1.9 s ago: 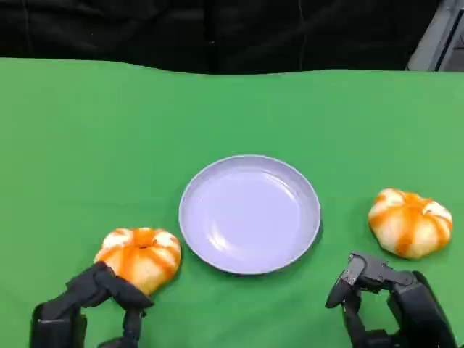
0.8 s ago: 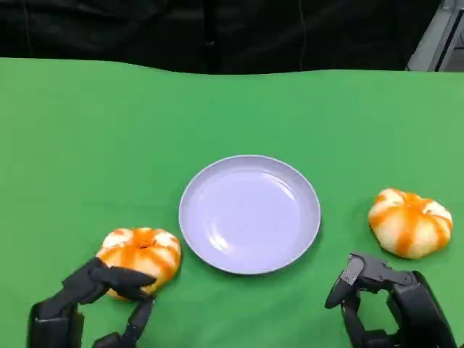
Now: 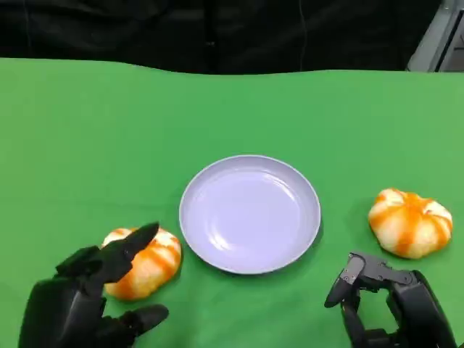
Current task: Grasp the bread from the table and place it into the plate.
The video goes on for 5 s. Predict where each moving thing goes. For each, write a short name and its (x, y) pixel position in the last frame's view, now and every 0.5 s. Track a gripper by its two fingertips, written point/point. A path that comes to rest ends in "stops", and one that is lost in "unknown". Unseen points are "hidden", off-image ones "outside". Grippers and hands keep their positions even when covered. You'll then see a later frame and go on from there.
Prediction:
orange striped bread roll: (138, 263) (138, 263) (138, 263) (138, 263) (145, 256) (146, 249) (138, 246) (148, 227) (169, 210) (190, 201) (208, 196)
left black robot gripper: (168, 312)/(158, 224) (162, 314)/(167, 223) (154, 308)/(163, 230) (145, 303)/(158, 237) (149, 289)/(164, 239) (150, 281)/(167, 238) (141, 284)/(162, 238) (151, 267)/(172, 222) (172, 247)/(192, 206) (191, 236)/(210, 197) (209, 228)/(227, 191)

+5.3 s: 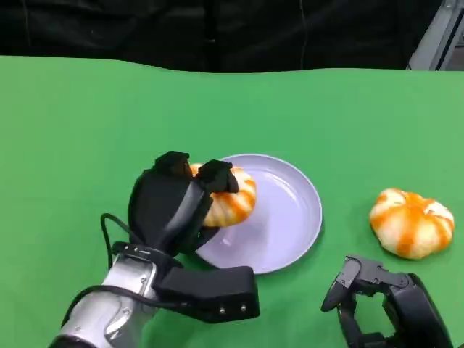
orange striped bread roll: (218, 195) (229, 210) (232, 224) stops
left black robot gripper: (219, 226)/(236, 190) (230, 241)/(249, 185) (240, 254)/(253, 178) (236, 262)/(242, 174) (217, 273)/(222, 186) (189, 283)/(196, 217) (152, 289)/(177, 267) (130, 296)/(163, 300) (127, 299)/(157, 305) stops

